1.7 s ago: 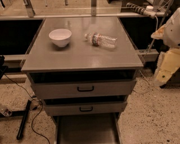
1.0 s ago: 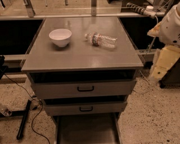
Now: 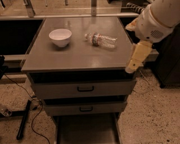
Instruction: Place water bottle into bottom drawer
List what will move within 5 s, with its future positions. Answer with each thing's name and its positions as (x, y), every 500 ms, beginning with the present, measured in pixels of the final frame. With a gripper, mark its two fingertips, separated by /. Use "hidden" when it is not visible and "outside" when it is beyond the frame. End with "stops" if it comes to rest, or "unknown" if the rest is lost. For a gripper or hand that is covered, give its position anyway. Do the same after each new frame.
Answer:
robot gripper with yellow fingers: (129, 71)/(126, 28) (123, 68)/(121, 27) (119, 63)/(118, 23) (117, 57)/(115, 19) (114, 51)/(112, 15) (112, 50)/(113, 18) (109, 50)/(114, 21) (106, 51)/(114, 23) (103, 52)/(112, 25) (102, 52)/(110, 28) (102, 50)/(108, 32)

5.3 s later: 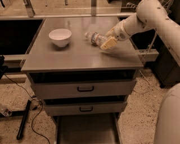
clear plastic water bottle: (101, 40) (100, 40) (99, 40) (99, 39) (100, 38) (105, 38) (114, 42) (123, 54) (125, 68) (124, 76) (123, 76)
robot gripper with yellow fingers: (102, 48)/(105, 36) (102, 46)/(105, 36) (103, 45)/(105, 36) (103, 44)/(105, 35) (104, 43)/(106, 33) (110, 44)/(112, 32) (120, 50)/(123, 37) (128, 62)/(130, 49) (131, 76)/(133, 62) (131, 85)/(131, 71) (129, 84)/(130, 71)

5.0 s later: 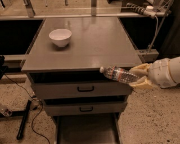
clear plastic water bottle: (123, 76) (116, 88) (113, 98) (111, 104) (109, 107) (107, 110) (108, 114) (107, 117) (107, 119) (104, 122) (100, 126)
robot gripper with yellow fingers: (129, 84)/(130, 71) (123, 97)/(123, 84) (118, 106)/(118, 93) (115, 111)/(116, 99) (114, 114)/(114, 103) (112, 118)/(112, 106) (112, 121)/(112, 110) (111, 124)/(111, 113) (111, 125)/(111, 116) (108, 127)/(109, 118) (103, 131)/(104, 122)

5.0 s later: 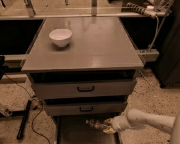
clear plastic water bottle: (100, 126) (97, 128) (97, 128) (98, 128) (98, 128) (98, 127) (97, 129) (96, 130) (95, 132) (95, 132) (95, 133)
robot gripper with yellow fingers: (103, 131)/(104, 122) (101, 133)/(101, 125) (100, 134)/(101, 125) (101, 134)/(102, 126) (101, 134)/(102, 125) (101, 133)/(102, 125) (100, 134)/(101, 126) (99, 136)/(100, 128) (99, 137)/(99, 129) (99, 138)/(99, 129) (98, 139)/(99, 130)

